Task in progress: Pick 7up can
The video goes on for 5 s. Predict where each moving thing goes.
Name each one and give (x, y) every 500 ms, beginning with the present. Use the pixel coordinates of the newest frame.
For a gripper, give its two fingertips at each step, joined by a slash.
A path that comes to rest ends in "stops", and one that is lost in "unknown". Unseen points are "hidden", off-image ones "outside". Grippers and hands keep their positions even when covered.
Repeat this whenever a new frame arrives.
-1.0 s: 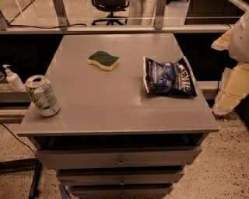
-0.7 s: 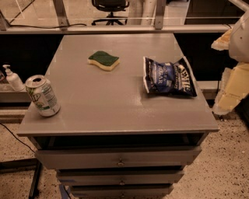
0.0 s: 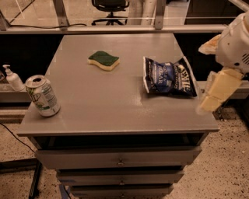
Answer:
7up can: (43, 96) (43, 96) (43, 96) (43, 96) (43, 96) (43, 96) (43, 96) (43, 96) (43, 96) (41, 93) (39, 91)
robot gripper: (200, 50)/(200, 112) (174, 52)/(168, 109) (154, 52)/(142, 104) (152, 51)/(139, 102) (150, 49)/(136, 100) (116, 66)/(113, 117) (85, 80)/(89, 131) (68, 79)/(67, 128) (56, 75)/(47, 122) (49, 79)/(39, 114) (42, 83)/(30, 105)

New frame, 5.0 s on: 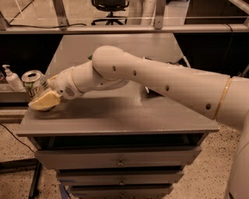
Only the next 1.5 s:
7up can: (39, 91) (44, 85) (54, 63) (62, 44)
robot gripper: (42, 83)/(30, 105) (47, 78)/(36, 97) (56, 57)/(45, 74) (63, 39)/(52, 55)

